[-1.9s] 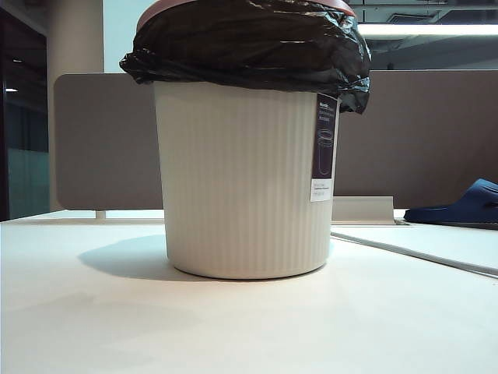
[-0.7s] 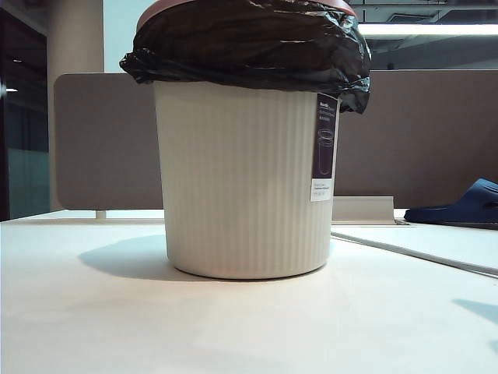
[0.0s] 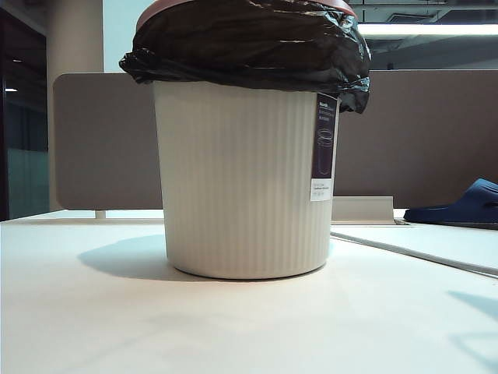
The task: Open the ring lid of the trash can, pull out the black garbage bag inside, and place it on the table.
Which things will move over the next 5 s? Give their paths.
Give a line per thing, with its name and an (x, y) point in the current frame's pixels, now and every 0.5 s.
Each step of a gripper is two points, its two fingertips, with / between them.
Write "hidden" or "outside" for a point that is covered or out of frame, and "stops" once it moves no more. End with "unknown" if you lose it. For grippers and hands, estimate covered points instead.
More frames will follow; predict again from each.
pink ring lid: (247, 19) (247, 19) (247, 19) (247, 19) (247, 19) (245, 19) (245, 19) (245, 18) (245, 9) (242, 2) (236, 0)
robot's right gripper: outside outside (358, 0)/(359, 1) (349, 6)/(350, 7) outside outside/(345, 5) outside/(345, 7) outside/(346, 12) outside outside outside

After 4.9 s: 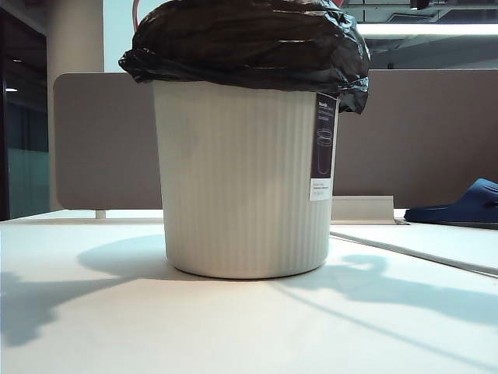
pink ring lid: (237, 0) (224, 0) (187, 0) (144, 11) (128, 16) stops
robot's left gripper: outside outside outside outside outside outside (93, 35)/outside (101, 78)/(112, 33) (107, 80)/(118, 37) (126, 80)/(136, 36) (147, 81)/(158, 41)

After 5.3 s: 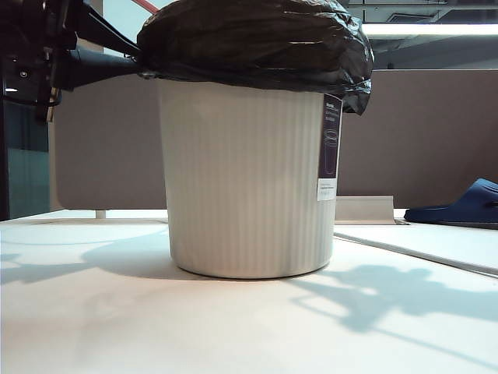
black garbage bag: (257, 49) (258, 48) (265, 43) (272, 37) (282, 37) (306, 37) (315, 37) stops
robot's left gripper: (150, 67)/(153, 56) (149, 37)/(150, 34) outside outside outside outside outside outside outside outside outside
robot's right gripper: outside outside outside outside/(399, 5) (382, 42)/(407, 65) (382, 43)/(406, 66) (362, 41)/(392, 81) outside/(415, 58) outside/(416, 61) (388, 19)/(379, 82) (379, 33)/(370, 93)

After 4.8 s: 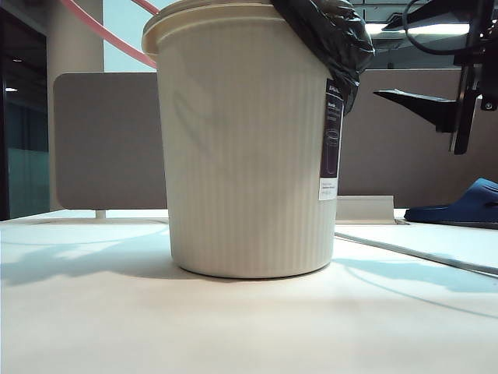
beige ribbed trash can: (251, 139) (251, 139) (251, 139) (251, 139) (251, 139) (251, 139) (251, 139) (251, 139) (251, 139) (253, 138) (270, 137)
pink ring lid: (130, 17) (130, 17) (130, 17) (130, 17) (130, 17) (130, 17) (130, 17) (130, 17) (130, 17) (130, 17) (147, 17)
black garbage bag: (315, 37) (315, 37) (315, 37) (314, 37) (314, 37) (314, 37) (314, 37) (326, 34) (332, 25) (339, 12) (366, 6)
robot's right gripper: (379, 31)/(370, 92) (368, 30)/(359, 90) (369, 39)/(361, 92) (354, 58)/(347, 110) (348, 50)/(341, 102) (346, 63)/(342, 89) (344, 75)/(344, 76) (363, 62)/(363, 63) (378, 31)/(377, 33) outside outside

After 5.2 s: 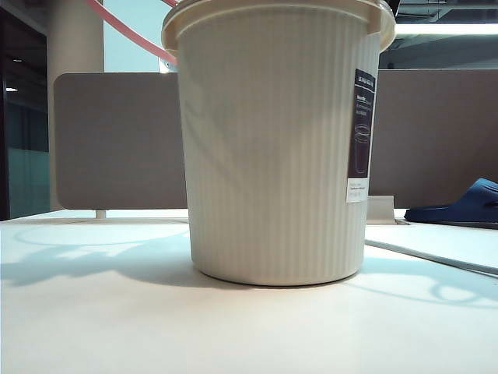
beige ribbed trash can: (278, 136) (266, 131) (272, 138) stops
black garbage bag: (377, 5) hidden hidden (391, 19) (394, 30) (397, 36) (403, 34) (403, 34) (404, 34) (399, 33) (400, 36)
robot's right gripper: outside outside outside outside outside outside/(404, 5) outside/(430, 25) (426, 13)/(424, 83) (412, 49)/(410, 118) (383, 13)/(376, 83) (368, 40)/(363, 107)

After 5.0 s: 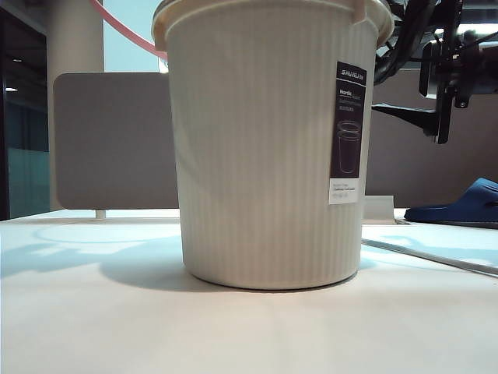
black garbage bag: (400, 36) (403, 35) (402, 35) (399, 34) (402, 32) (400, 23) (393, 8) hidden hidden hidden hidden
robot's right gripper: (368, 40)/(363, 107) (398, 48)/(394, 114) (382, 53)/(378, 119) (368, 39)/(361, 107) (365, 59)/(364, 68) (365, 36)/(364, 38) outside outside outside outside outside

